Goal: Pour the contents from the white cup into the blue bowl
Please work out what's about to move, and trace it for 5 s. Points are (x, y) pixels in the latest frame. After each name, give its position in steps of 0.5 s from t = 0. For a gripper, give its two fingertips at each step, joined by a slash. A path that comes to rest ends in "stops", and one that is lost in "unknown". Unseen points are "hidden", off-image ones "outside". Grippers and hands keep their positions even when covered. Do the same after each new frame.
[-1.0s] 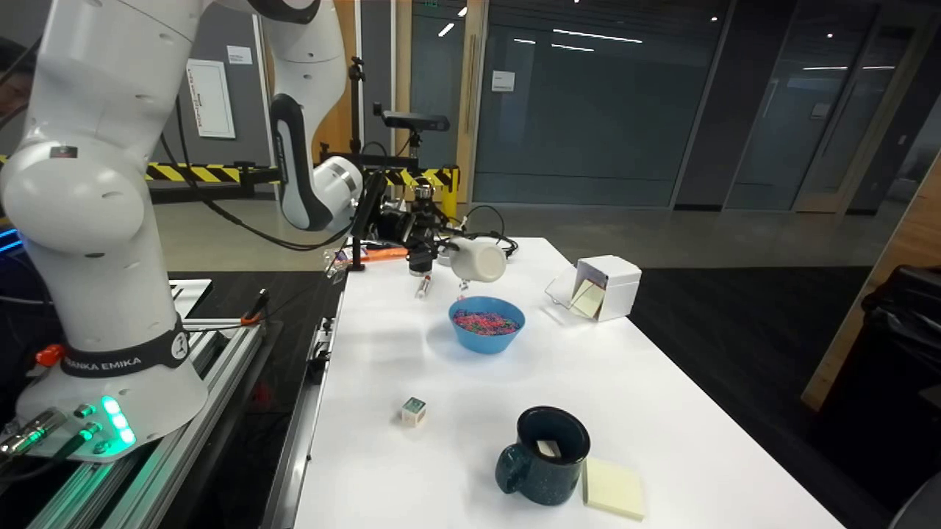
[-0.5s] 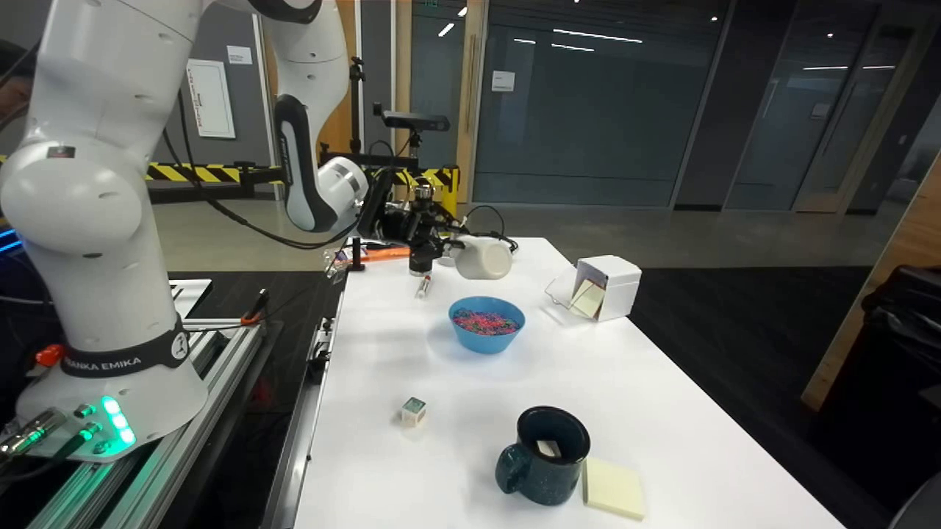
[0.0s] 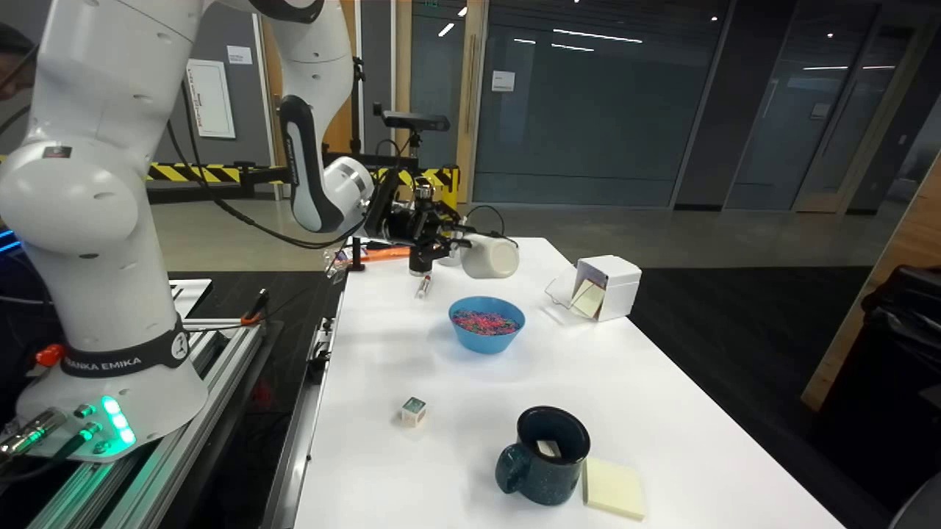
white cup: (490, 259) (491, 259) (493, 259) (487, 276) (481, 294) (483, 302) (486, 313) (497, 322) (506, 329) (503, 343) (500, 358)
gripper: (475, 230)/(472, 242) (477, 226)/(474, 239) (470, 235)/(468, 248) (464, 253)/(463, 266) (453, 275)/(455, 284) (450, 288)/(455, 293) (455, 302)/(462, 302) (468, 314)/(478, 311) (476, 324)/(486, 319) (473, 337)/(483, 332) (470, 351)/(481, 346)

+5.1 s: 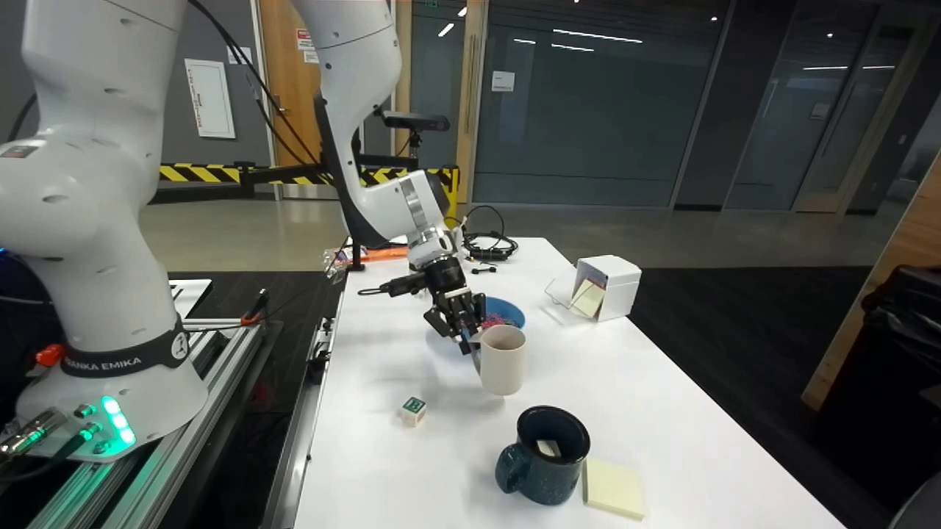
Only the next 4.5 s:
gripper: (470, 352)/(481, 347) (471, 354)/(482, 349) (469, 358)/(479, 353) (467, 364)/(477, 359) (462, 363)/(485, 353) (461, 355)/(492, 341) (462, 324)/(497, 312) (453, 285)/(498, 283) (464, 254)/(504, 248) (463, 245)/(486, 231)

